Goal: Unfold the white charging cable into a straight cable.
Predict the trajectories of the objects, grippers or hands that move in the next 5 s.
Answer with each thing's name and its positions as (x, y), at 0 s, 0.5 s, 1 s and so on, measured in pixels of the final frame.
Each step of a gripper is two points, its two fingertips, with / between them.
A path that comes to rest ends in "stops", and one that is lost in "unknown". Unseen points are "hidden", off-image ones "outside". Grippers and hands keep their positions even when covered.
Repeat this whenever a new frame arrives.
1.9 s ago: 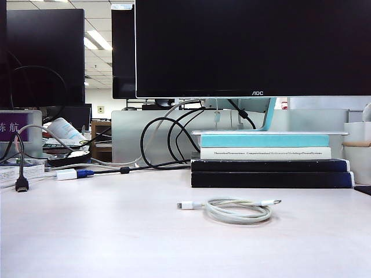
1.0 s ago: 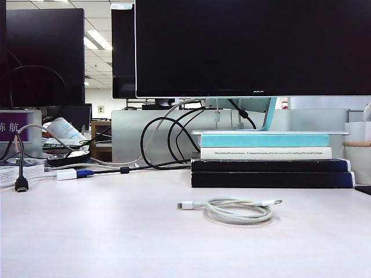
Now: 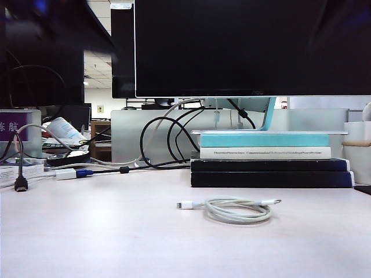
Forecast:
white charging cable: (235, 210) (235, 210) (235, 210) (235, 210) (235, 210) (235, 210) (237, 209) (240, 207) (246, 207) (207, 199) (183, 144)
left gripper: (115, 57)/(117, 54) (122, 101)/(126, 98) (146, 134)/(150, 131) (184, 153)/(190, 150) (188, 167)/(207, 157) (195, 182)/(227, 160) (204, 205)/(243, 197) (207, 205)/(235, 200) (222, 204)/(232, 201) (186, 190)/(193, 189) (163, 135)/(170, 134)
right gripper: (310, 46)/(313, 49) (299, 84)/(303, 86) (288, 115)/(296, 119) (276, 168)/(292, 174) (252, 171)/(270, 175) (239, 182)/(254, 185) (241, 187)/(258, 188) (239, 177)/(255, 175) (255, 154)/(272, 151) (270, 112)/(288, 107) (269, 68)/(285, 69)

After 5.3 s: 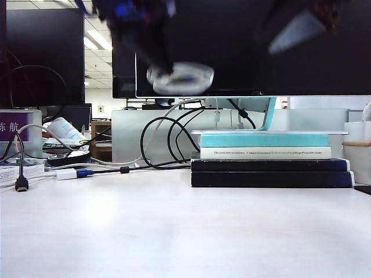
white charging cable: (181, 79) (195, 14) (207, 2) (214, 1) (226, 1) (232, 11) (236, 13) (244, 3) hidden (250, 1) (220, 3)
left gripper: (163, 73)/(170, 71) outside outside outside outside (217, 16)/(223, 12) outside outside outside outside outside

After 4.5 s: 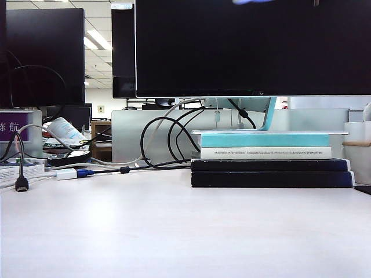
white charging cable: (250, 1) (217, 3) (189, 5) (267, 85) (264, 130) (273, 77) (288, 41) (278, 35) (282, 38) (280, 60) (260, 52)

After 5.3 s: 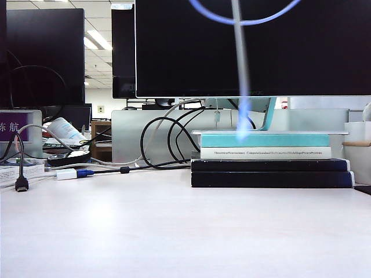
white charging cable: (242, 29) (255, 24) (274, 11) (242, 31) (232, 78) (233, 93) (243, 104) (238, 107) (217, 81) (237, 76) (242, 77)

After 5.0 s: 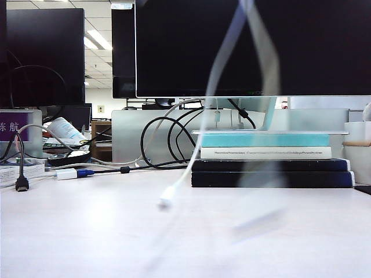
white charging cable: (241, 75) (280, 111) (268, 145) (276, 170) (278, 187) (278, 191) (272, 192) (258, 192) (234, 167) (232, 174) (235, 178)
left gripper: outside (120, 27)/(149, 0) (114, 25)/(141, 0) (101, 30)/(126, 2) (93, 55)/(113, 11) (112, 83)/(134, 43) (120, 100)/(146, 69) (108, 109)/(135, 85) (85, 80)/(111, 58) (81, 72)/(108, 50) (87, 69)/(115, 47)
right gripper: outside outside (287, 41)/(292, 42) (297, 60)/(308, 67) (299, 24)/(328, 51) (306, 48)/(332, 77) (287, 105)/(307, 121) (230, 139)/(237, 138) (156, 75)/(160, 77) (139, 63)/(157, 92) (143, 44)/(167, 92)

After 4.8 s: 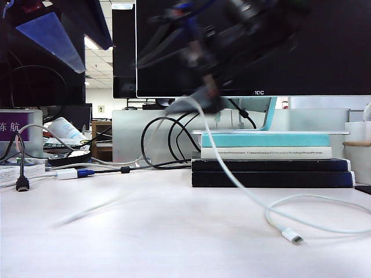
white charging cable: (235, 182) (235, 172) (233, 150) (232, 134) (228, 148) (227, 155) (223, 157) (187, 204) (169, 227) (165, 237) (178, 233)
left gripper: (83, 71)/(110, 48) (93, 67)/(121, 45) (88, 54)/(117, 34) (80, 37)/(105, 27) (103, 18)/(118, 21) (144, 7)/(149, 4) (131, 23)/(136, 18) (55, 11)/(61, 11) (32, 4)/(38, 5) (38, 11)/(48, 15) (22, 9)/(44, 19)
right gripper: (138, 65)/(166, 111) (148, 21)/(167, 70) (145, 2)/(157, 28) (138, 0)/(145, 1) outside outside outside (177, 6)/(201, 51) (222, 82)/(250, 96) (262, 142)/(292, 146) (304, 181)/(329, 179)

